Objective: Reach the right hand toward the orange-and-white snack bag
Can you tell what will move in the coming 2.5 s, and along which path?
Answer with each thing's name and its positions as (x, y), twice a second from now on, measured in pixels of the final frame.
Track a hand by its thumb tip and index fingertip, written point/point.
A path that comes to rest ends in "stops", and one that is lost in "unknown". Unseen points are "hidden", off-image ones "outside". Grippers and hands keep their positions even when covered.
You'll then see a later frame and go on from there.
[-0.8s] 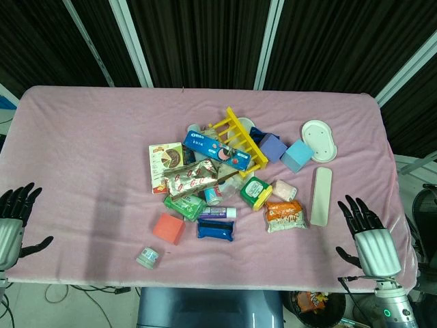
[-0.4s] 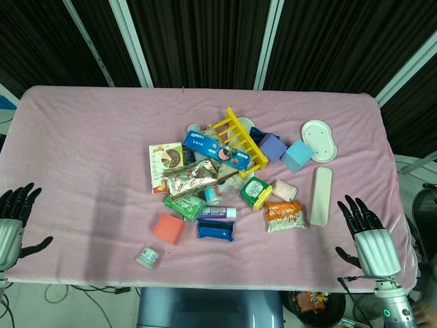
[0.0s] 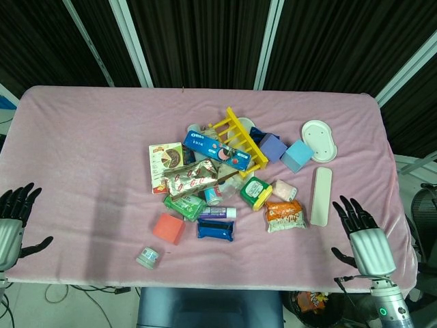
orange-and-white snack bag: (285, 216) (285, 216) (285, 216) (285, 216) (290, 222) (316, 241)
right robot hand: (333, 249)/(333, 202) (293, 244)/(290, 200) (284, 234)/(281, 203) (281, 225)/(279, 206) (284, 229)/(284, 214) (310, 249)/(311, 232)

